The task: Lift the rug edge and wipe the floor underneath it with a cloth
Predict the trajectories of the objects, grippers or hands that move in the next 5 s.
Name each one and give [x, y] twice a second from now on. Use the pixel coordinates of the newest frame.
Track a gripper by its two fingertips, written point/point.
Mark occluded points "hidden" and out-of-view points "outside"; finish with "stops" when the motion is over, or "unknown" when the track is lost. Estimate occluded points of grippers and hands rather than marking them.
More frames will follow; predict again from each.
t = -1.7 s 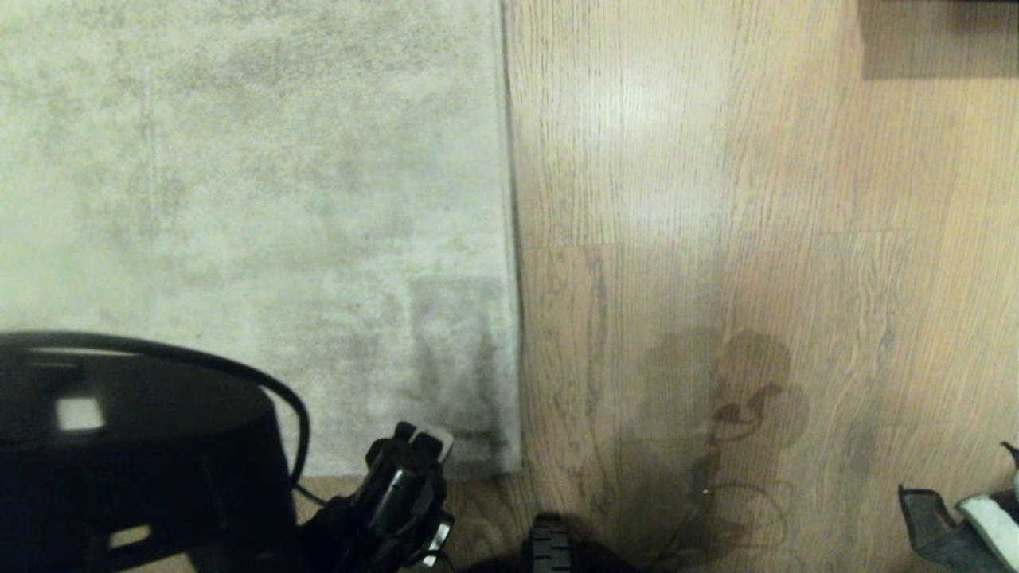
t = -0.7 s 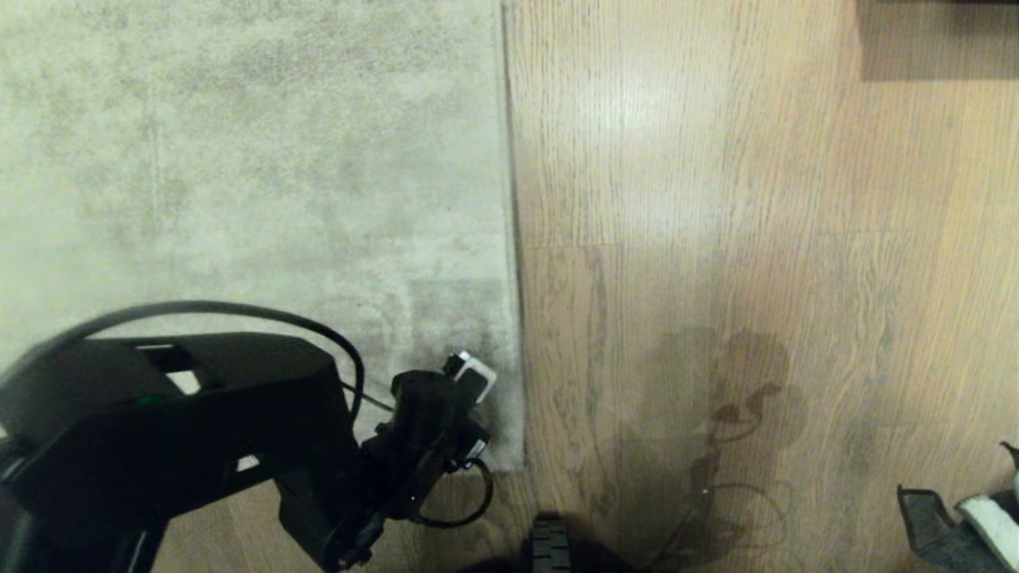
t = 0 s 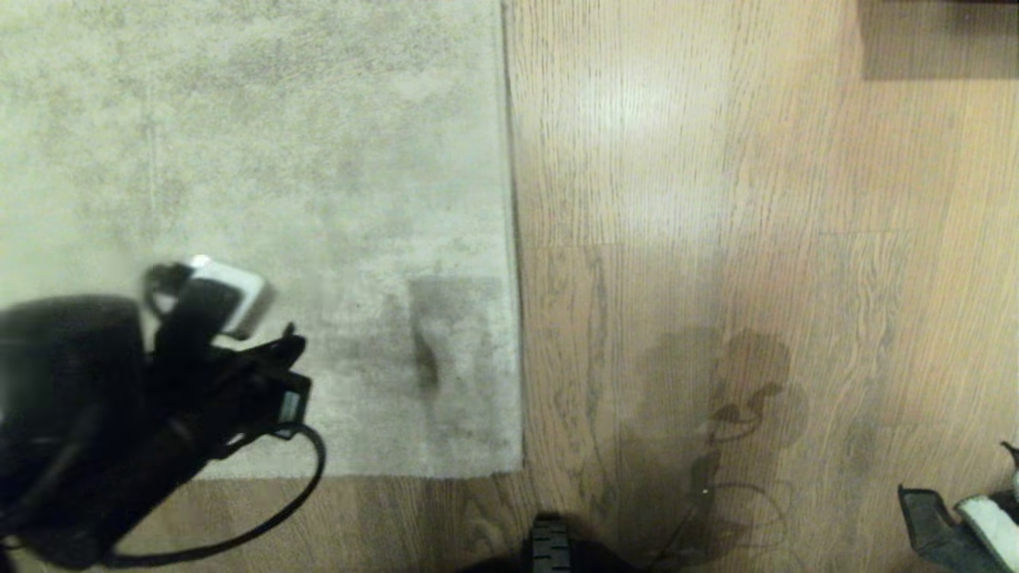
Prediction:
robot's left gripper: [310, 365]/[312, 366] [93, 551]/[96, 552] outside outside outside outside outside outside stops

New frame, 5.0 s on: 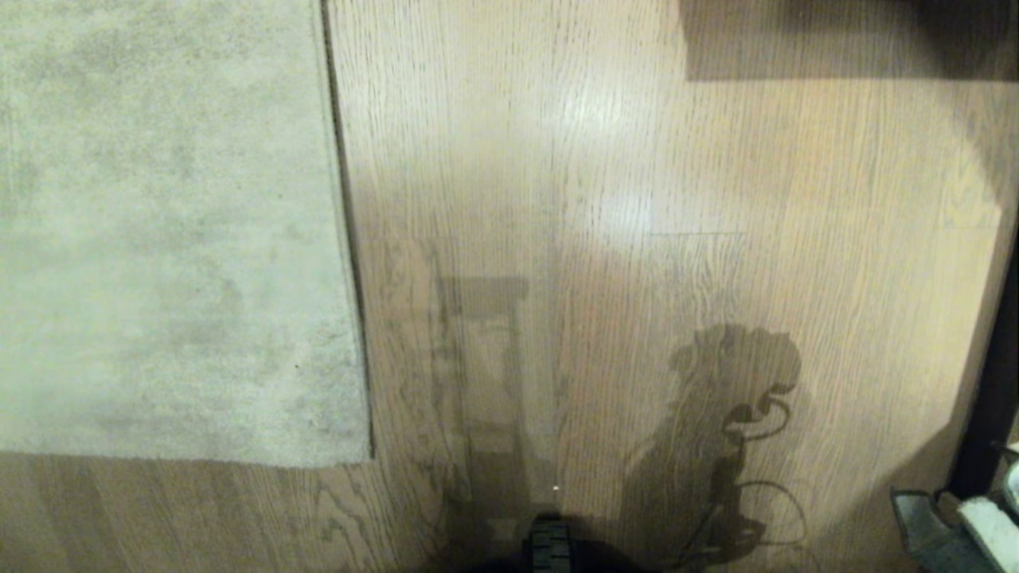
dark gray cloth: [971, 528] [974, 528] [976, 527] [972, 524] [971, 437] [931, 348] [879, 284] [831, 263] [810, 256] stops
robot's right gripper: outside outside outside outside outside [991, 345]/[997, 343] [900, 285]/[904, 284] [844, 273]/[856, 271] [819, 262]/[876, 254] [829, 268]/[910, 255] [897, 319]/[947, 308]

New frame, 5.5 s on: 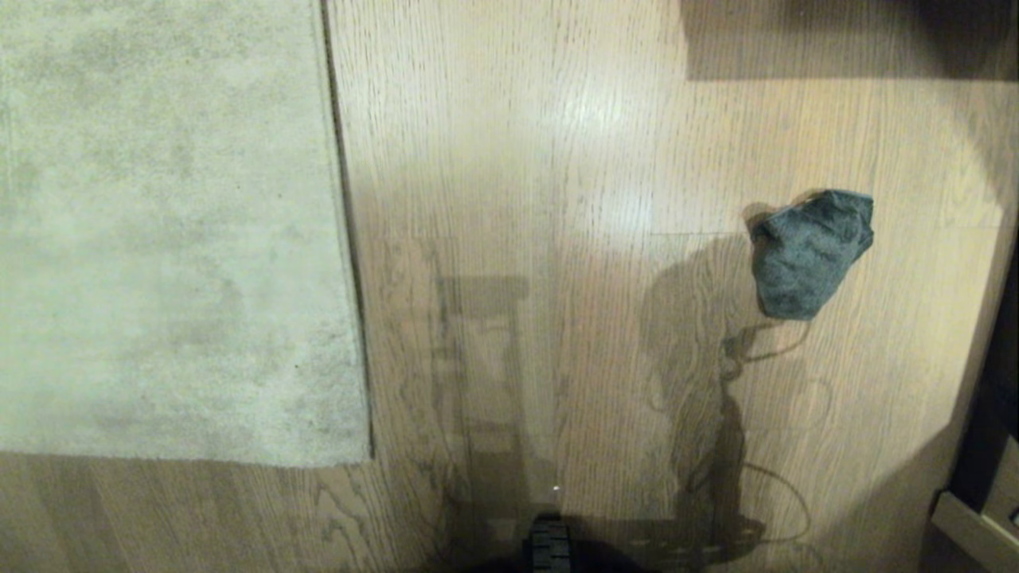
robot's right gripper: [998, 383]/[1000, 383] outside outside stops

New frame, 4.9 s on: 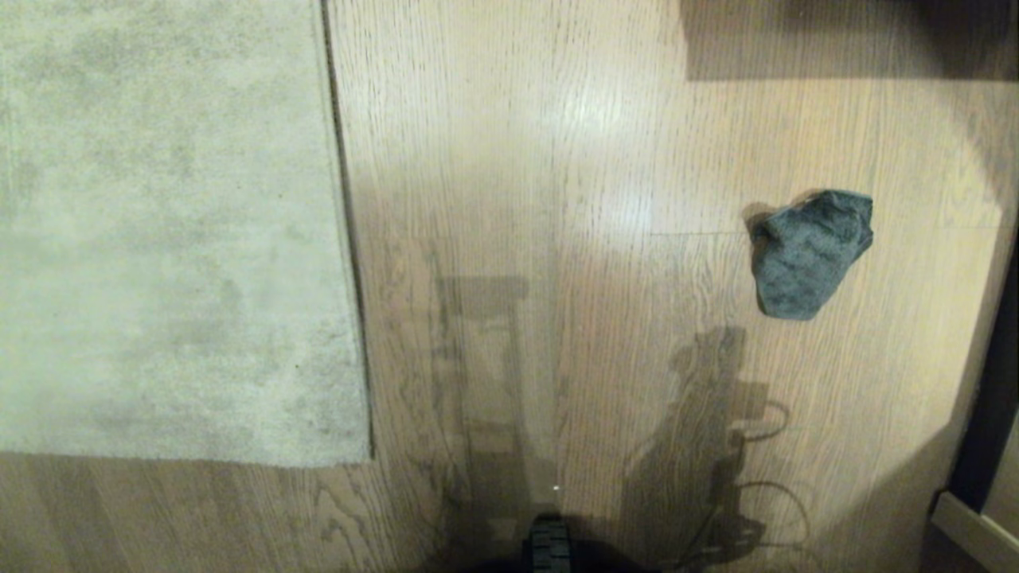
dark gray cloth: [810, 253] [793, 262] [766, 283] [748, 303] [731, 323] [715, 343] [705, 365] [696, 386] [690, 407] [684, 429] [681, 452]

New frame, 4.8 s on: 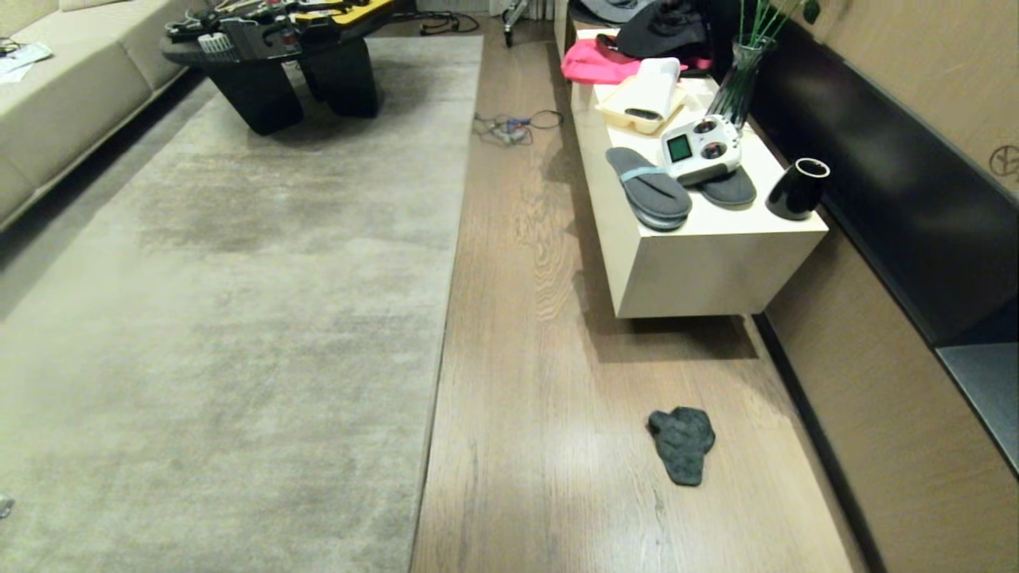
dark gray cloth: [681, 442] [679, 467] [677, 487] [677, 494] [677, 495] [675, 499] [668, 511] [662, 522] [656, 533] [652, 540] [650, 543]

